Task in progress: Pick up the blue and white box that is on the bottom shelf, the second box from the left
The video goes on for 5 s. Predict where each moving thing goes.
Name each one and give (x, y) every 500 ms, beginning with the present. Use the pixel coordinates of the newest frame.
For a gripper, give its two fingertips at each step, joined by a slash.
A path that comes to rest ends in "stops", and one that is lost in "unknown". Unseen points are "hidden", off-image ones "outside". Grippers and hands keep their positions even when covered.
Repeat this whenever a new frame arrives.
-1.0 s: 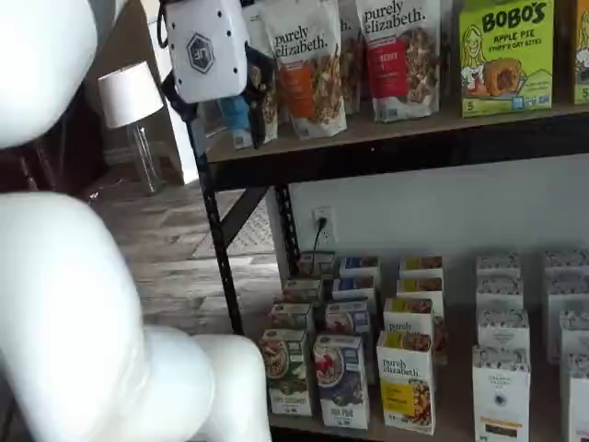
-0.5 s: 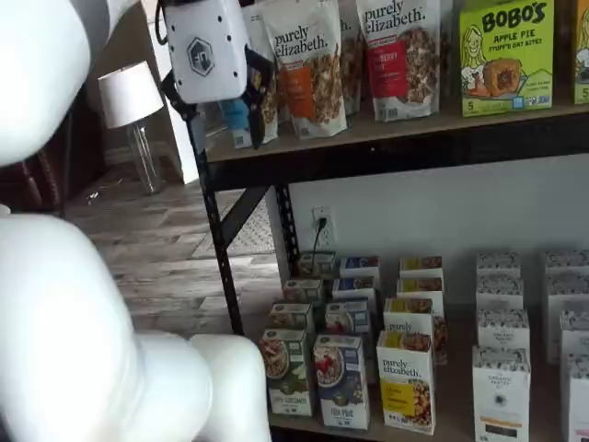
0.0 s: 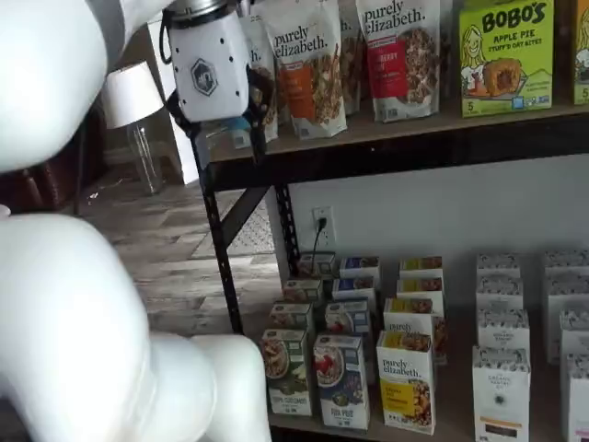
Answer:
gripper: (207, 162)/(258, 157) (219, 196)/(267, 192) (231, 226)/(278, 223) (241, 243)/(286, 241) (247, 257)/(290, 256) (254, 270)/(295, 270) (262, 283)/(302, 283) (271, 295)/(310, 295) (274, 302)/(312, 302) (271, 310)/(307, 311) (276, 312)/(312, 313)

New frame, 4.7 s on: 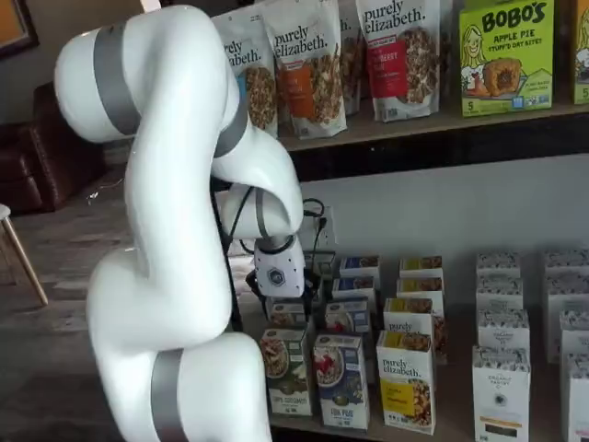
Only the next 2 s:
gripper: (272, 312)/(308, 313) (279, 313)/(314, 314) (287, 320)/(321, 321) (295, 327)/(329, 327) (303, 331)/(337, 331)

